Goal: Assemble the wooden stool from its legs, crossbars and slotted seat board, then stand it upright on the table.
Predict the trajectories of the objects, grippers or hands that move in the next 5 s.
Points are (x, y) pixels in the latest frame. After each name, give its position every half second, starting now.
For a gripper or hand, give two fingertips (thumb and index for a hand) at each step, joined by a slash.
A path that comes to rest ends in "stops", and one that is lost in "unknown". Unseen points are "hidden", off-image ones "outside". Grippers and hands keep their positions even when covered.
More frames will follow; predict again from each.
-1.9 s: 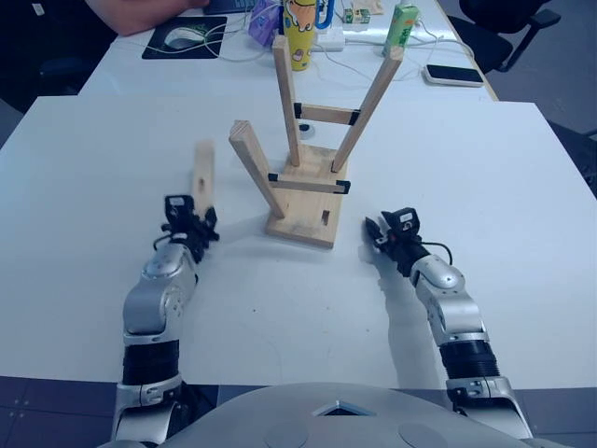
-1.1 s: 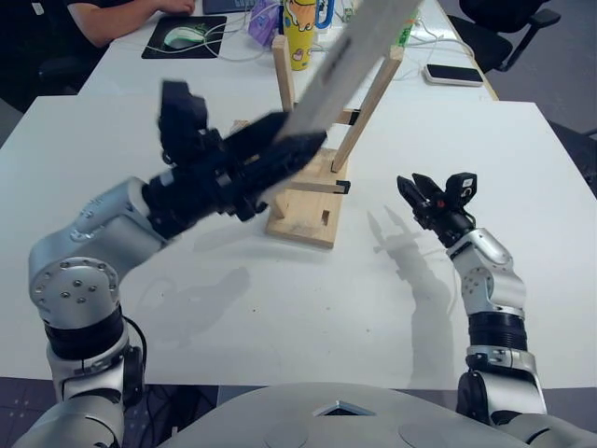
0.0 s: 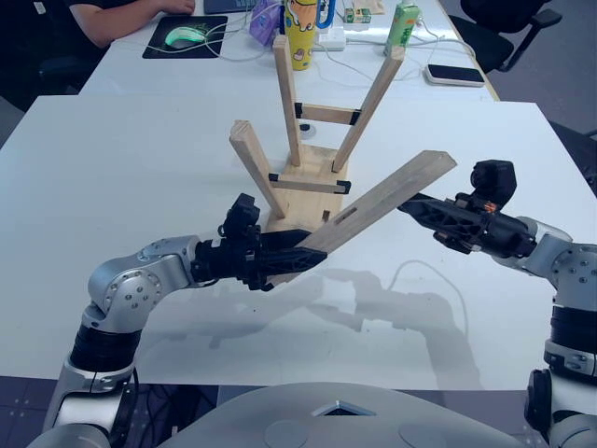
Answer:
wooden stool leg: (362, 214) (360, 217) (354, 235) (361, 239) (414, 211) (429, 188) (399, 183) (374, 180) (357, 179) (340, 177) (327, 174)
wooden stool with slotted seat: (308, 161) (308, 161) (308, 161) (308, 161) (308, 161) (307, 161) (306, 161) (305, 162) (302, 163) (292, 162) (284, 161)
left gripper: (312, 232)/(327, 255) (313, 237)/(329, 259) (311, 249)/(325, 270) (312, 234)/(323, 253) (309, 224)/(322, 249) (307, 220)/(320, 250) (307, 217)/(318, 247) (306, 216)/(316, 245) (303, 217)/(314, 245) (295, 216)/(308, 242) (288, 214)/(302, 240)
right gripper: (397, 207)/(391, 189) (400, 199)/(380, 185) (395, 203)/(377, 192) (395, 210)/(385, 200) (449, 183)/(443, 175) (461, 163)/(458, 153) (422, 163)/(423, 148) (388, 165)/(391, 145) (361, 169)/(364, 145) (342, 166)/(344, 142) (323, 162)/(325, 139)
human hand: (187, 4)/(195, 7) (187, 4)/(195, 7) (187, 4)/(195, 7) (187, 4)/(195, 7) (186, 4)/(194, 7) (185, 4)/(194, 8) (184, 4)/(193, 8) (182, 5)/(191, 9) (179, 7)/(188, 12) (179, 13)/(187, 18) (178, 18)/(187, 22)

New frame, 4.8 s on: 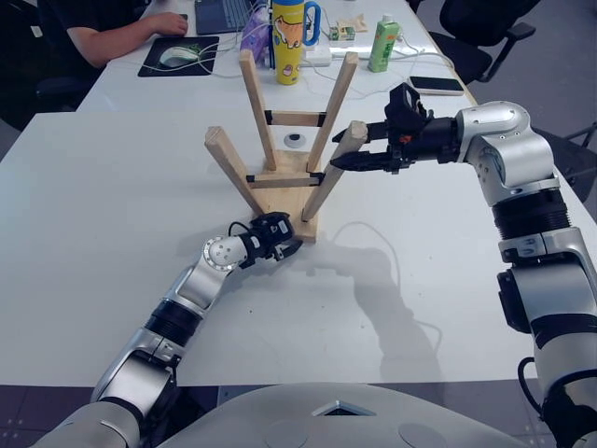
wooden stool leg: (332, 175) (319, 173) (309, 171) (305, 168) (300, 165) (305, 172) (311, 180) stops
wooden stool with slotted seat: (287, 162) (279, 159) (273, 156) (271, 152) (268, 149) (267, 154) (272, 159) stops
left gripper: (290, 216)/(303, 241) (286, 213)/(300, 238) (278, 209)/(295, 233) (266, 205)/(286, 225) (253, 201)/(277, 216) (252, 200)/(279, 215) (252, 203)/(281, 215) (255, 209)/(285, 219) (261, 217)/(284, 223) (261, 216)/(270, 219) (263, 214)/(267, 216)
right gripper: (329, 161)/(332, 139) (312, 162)/(315, 139) (300, 161)/(303, 138) (295, 157)/(298, 135) (290, 154)/(294, 132) (295, 164)/(298, 140) (301, 174)/(305, 148) (307, 196)/(313, 171) (329, 218)/(340, 193) (392, 86)/(403, 74) (325, 66)/(330, 63)

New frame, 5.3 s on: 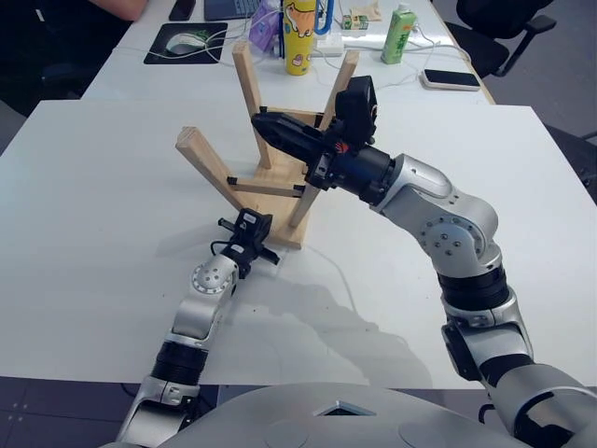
wooden stool leg: (314, 184) (318, 183) (320, 181) (321, 178) (322, 175) (346, 154) (347, 153) (344, 159) (340, 172) (360, 179) (381, 187)
wooden stool with slotted seat: (277, 162) (280, 162) (282, 160) (282, 158) (282, 156) (296, 145) (296, 144) (296, 147) (291, 156) (298, 166) (305, 177)
left gripper: (264, 213)/(269, 215) (265, 211)/(269, 213) (256, 215)/(261, 217) (241, 222)/(245, 224) (227, 230)/(230, 231) (238, 206)/(242, 206) (223, 155)/(227, 155) (218, 144)/(222, 144) (197, 171)/(201, 171) (216, 190)/(220, 192) (235, 209)/(239, 212)
right gripper: (251, 119)/(254, 115) (269, 108)/(272, 103) (277, 127)/(279, 123) (278, 166)/(280, 162) (279, 204)/(281, 202) (280, 205)/(283, 203) (394, 137)/(398, 136) (369, 124)/(373, 123) (339, 183)/(341, 181) (308, 195)/(311, 192) (278, 206)/(280, 203)

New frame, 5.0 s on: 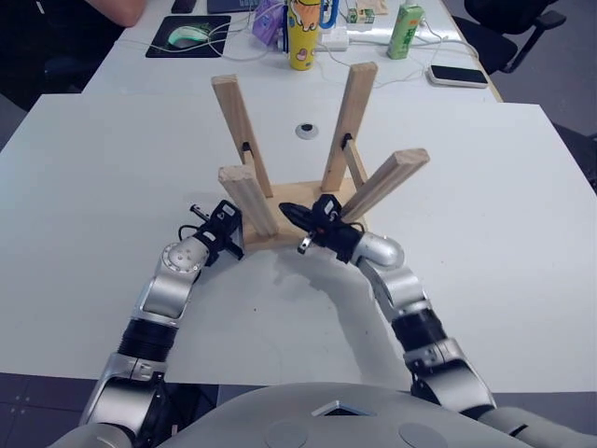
wooden stool leg: (381, 187) (433, 233) (418, 225) (414, 225) (412, 225) (412, 226) (388, 225) (370, 191) (355, 148) (351, 127) (352, 129)
wooden stool with slotted seat: (305, 177) (339, 212) (330, 199) (328, 199) (328, 199) (328, 199) (315, 193) (308, 184) (304, 175) (303, 167) (302, 167)
left gripper: (235, 209)/(239, 212) (231, 232)/(235, 234) (238, 235)/(242, 237) (235, 239)/(239, 240) (233, 255)/(237, 256) (246, 259)/(250, 261) (239, 255)/(243, 257) (232, 233)/(235, 235) (225, 207)/(228, 210) (188, 184)/(199, 193) (188, 190)/(203, 211)
right gripper: (278, 206)/(280, 203) (297, 239)/(298, 235) (294, 183)/(298, 180) (301, 249)/(303, 246) (386, 277)/(389, 274) (389, 255)/(393, 253) (375, 252)/(378, 250) (374, 235)/(377, 232) (378, 212)/(381, 209) (395, 201)/(402, 193) (385, 218)/(395, 198)

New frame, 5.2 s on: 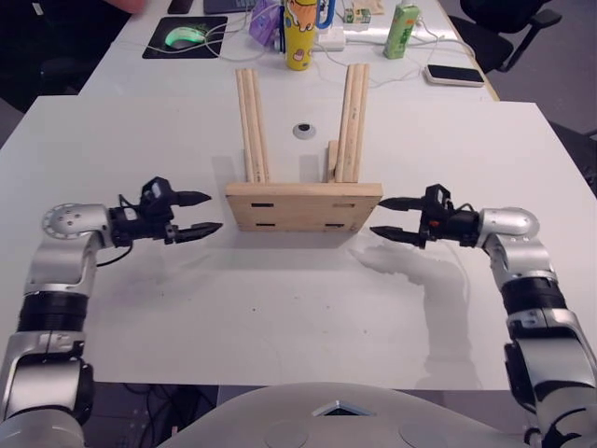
wooden stool leg: (352, 129) (352, 129) (353, 130) (364, 129) hidden (347, 149) (351, 149) (341, 141) (326, 130) (308, 110) (302, 100)
wooden stool with slotted seat: (302, 167) (302, 167) (303, 168) (310, 174) (316, 130) (308, 156) (311, 165) (303, 157) (292, 148) (262, 119) (250, 103)
left gripper: (212, 197)/(223, 224) (232, 192)/(241, 220) (238, 196)/(245, 217) (228, 192)/(234, 208) (205, 128)/(207, 116) (206, 134)/(204, 113) (141, 192)/(145, 184) (185, 216)/(189, 214) (261, 230)/(264, 231) (263, 197)/(265, 199) (272, 191)/(274, 194)
right gripper: (369, 228)/(377, 203) (357, 222)/(370, 194) (353, 220)/(368, 197) (378, 212)/(393, 193) (418, 122)/(428, 134) (396, 122)/(406, 150) (446, 126)/(433, 146) (417, 161)/(405, 171) (363, 207)/(359, 207) (331, 190)/(331, 186) (323, 178)/(324, 175)

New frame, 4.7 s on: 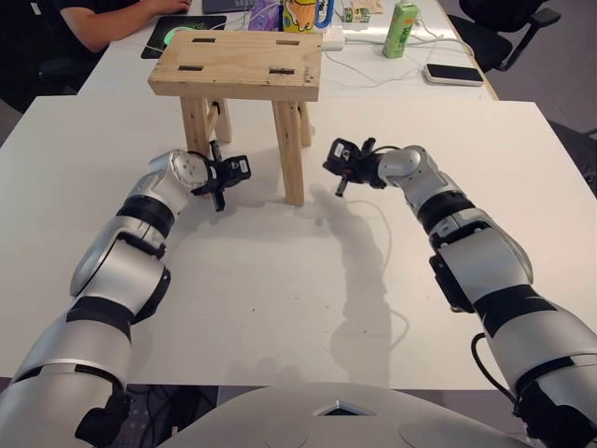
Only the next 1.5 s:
left gripper: (244, 171)/(246, 174) (291, 204)/(292, 207) (260, 167)/(264, 169) (257, 164)/(261, 164)
right gripper: (324, 167)/(325, 163) (322, 185)/(324, 182) (368, 171)/(371, 170) (366, 166)/(370, 166)
human hand: (182, 1)/(191, 2) (181, 2)/(190, 4) (186, 1)/(197, 3) (182, 17)/(194, 21)

